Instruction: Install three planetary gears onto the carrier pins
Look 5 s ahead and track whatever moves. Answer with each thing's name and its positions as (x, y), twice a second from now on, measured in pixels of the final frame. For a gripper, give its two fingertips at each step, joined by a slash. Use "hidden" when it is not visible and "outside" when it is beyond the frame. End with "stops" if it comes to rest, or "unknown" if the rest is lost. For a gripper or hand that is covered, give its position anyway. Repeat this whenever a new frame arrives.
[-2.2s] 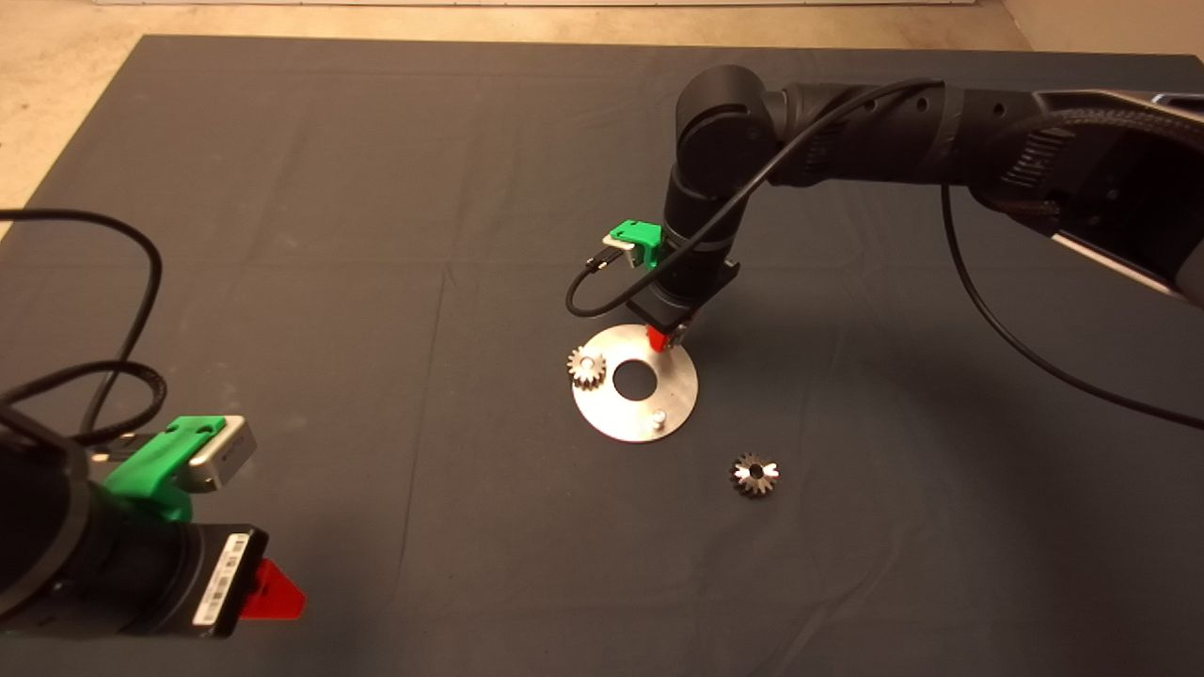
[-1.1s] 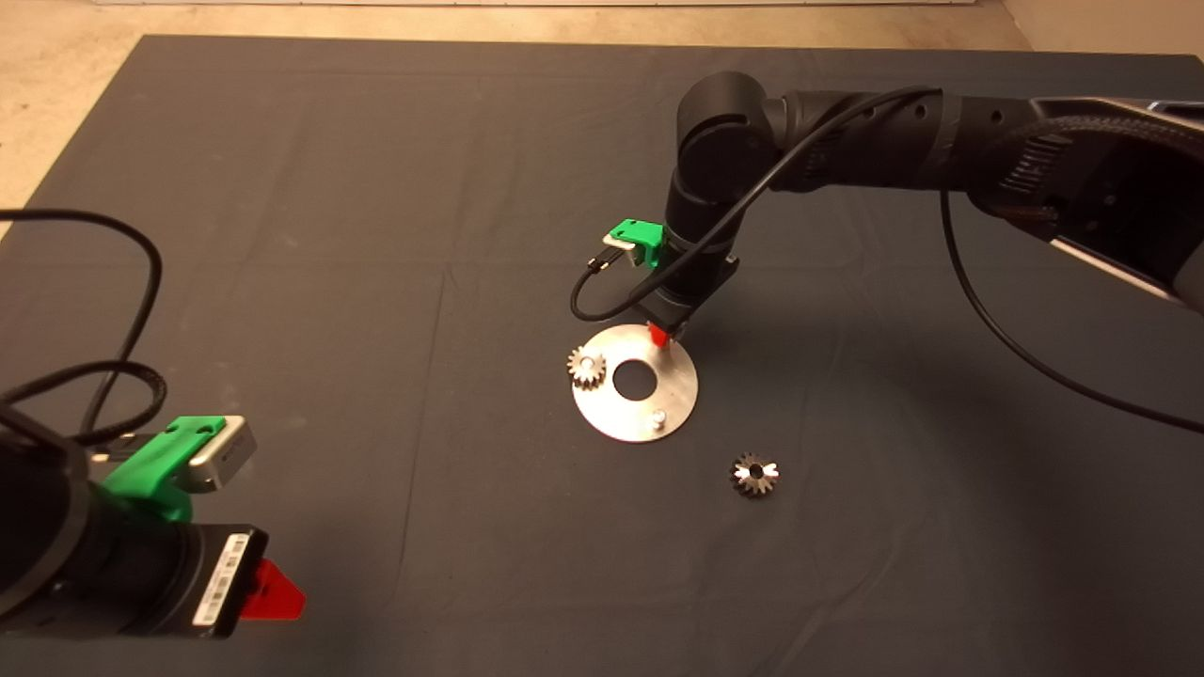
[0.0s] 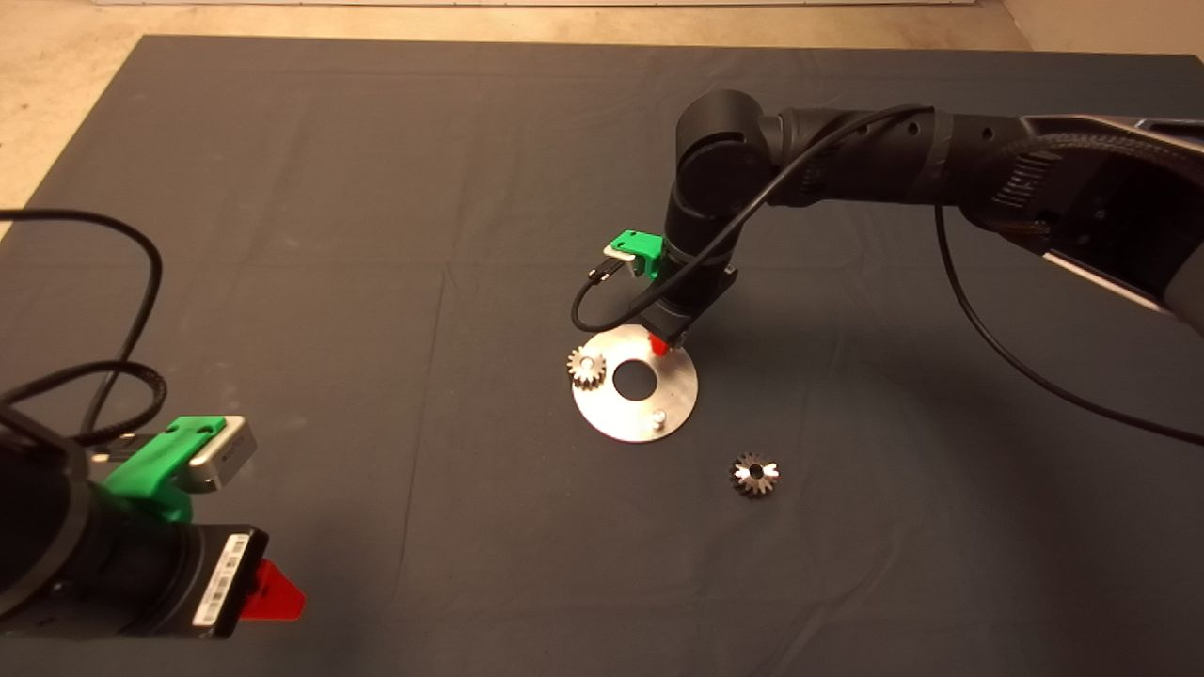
robot's left gripper: (180, 618)/(284, 612) (180, 618)/(284, 612) (180, 618)/(284, 612) (180, 618)/(284, 612) (179, 620)/(283, 614) (175, 626)/(279, 624) (171, 634)/(275, 634) (171, 634)/(274, 635) (167, 635)/(272, 636) (162, 638)/(267, 636) (153, 640)/(258, 639)
robot's right gripper: (661, 347)/(681, 329) (661, 350)/(681, 331) (660, 350)/(681, 331) (660, 352)/(685, 329) (712, 385)/(738, 348) (782, 439)/(805, 389) (792, 482)/(812, 424) (790, 499)/(803, 437) (771, 474)/(782, 411) (770, 496)/(776, 428) (764, 512)/(769, 442)

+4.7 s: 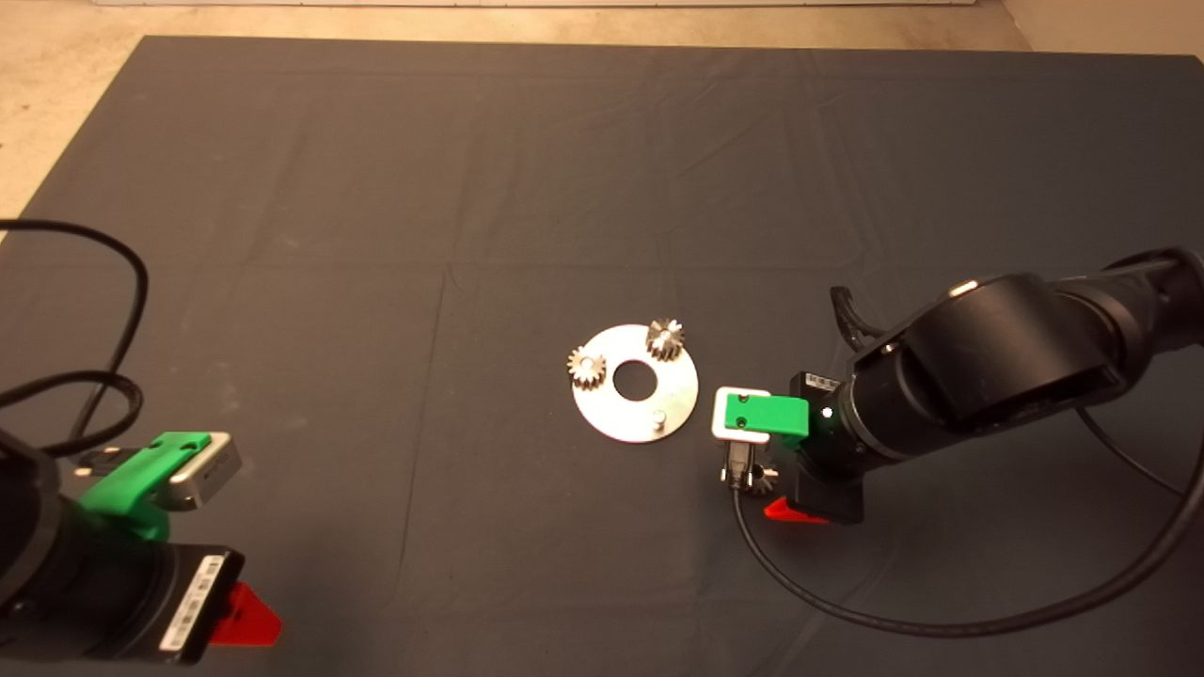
small steel gear: (754, 474) (754, 474) (754, 474) (754, 474) (754, 474) (754, 474) (754, 474) (754, 474) (754, 474) (753, 444) (759, 439)
robot's right gripper: (770, 502)/(775, 433) (758, 504)/(764, 435) (745, 499)/(753, 433) (744, 497)/(753, 435) (744, 503)/(752, 443) (745, 499)/(752, 447) (746, 494)/(751, 452) (746, 491)/(751, 455) (746, 491)/(750, 457) (745, 475)/(750, 441) (752, 454)/(758, 420)

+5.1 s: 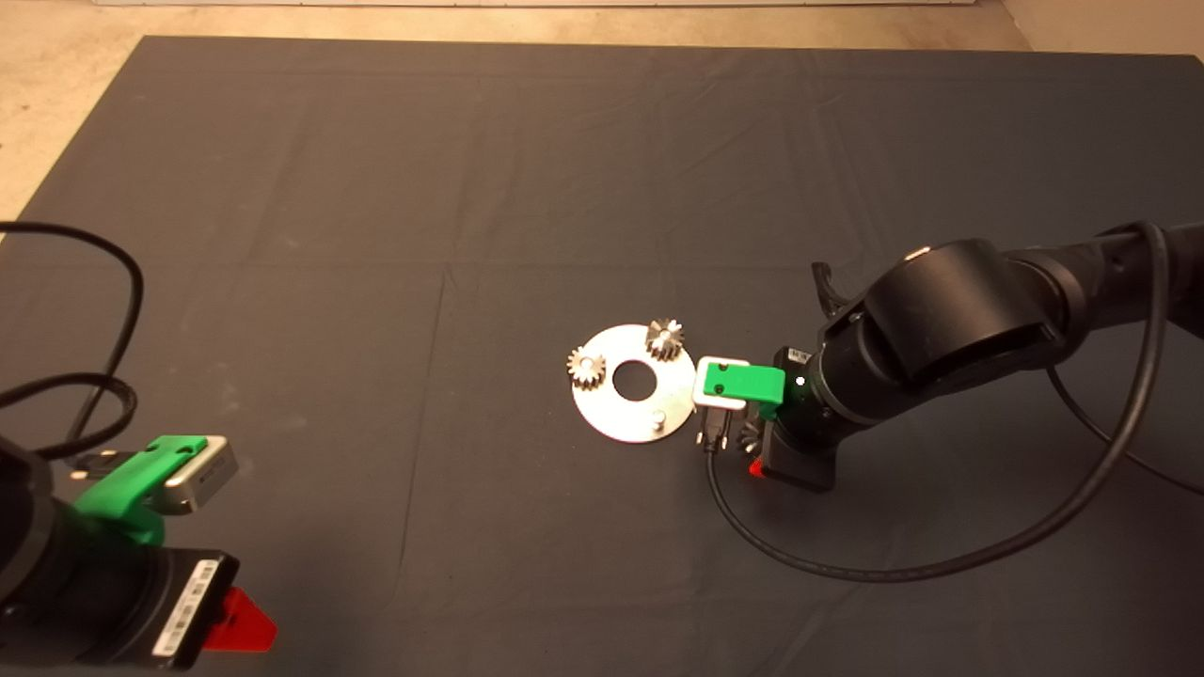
small steel gear: (760, 440) (745, 448) (713, 448) (696, 425) (681, 405) (676, 397) (670, 416) (670, 414) (665, 413) stops
robot's left gripper: (149, 644)/(255, 643) (149, 645)/(255, 643) (149, 645)/(255, 643) (149, 645)/(255, 643) (149, 645)/(255, 643) (149, 645)/(255, 643) (149, 644)/(255, 643) (147, 645)/(253, 644) (141, 648)/(247, 646) (134, 652)/(242, 648) (125, 657)/(234, 651)
robot's right gripper: (754, 462)/(759, 428) (740, 471)/(744, 437) (708, 469)/(711, 433) (691, 449)/(696, 415) (676, 419)/(682, 386) (671, 412)/(678, 380) (662, 431)/(668, 399) (663, 426)/(669, 395) (655, 427)/(661, 395) stops

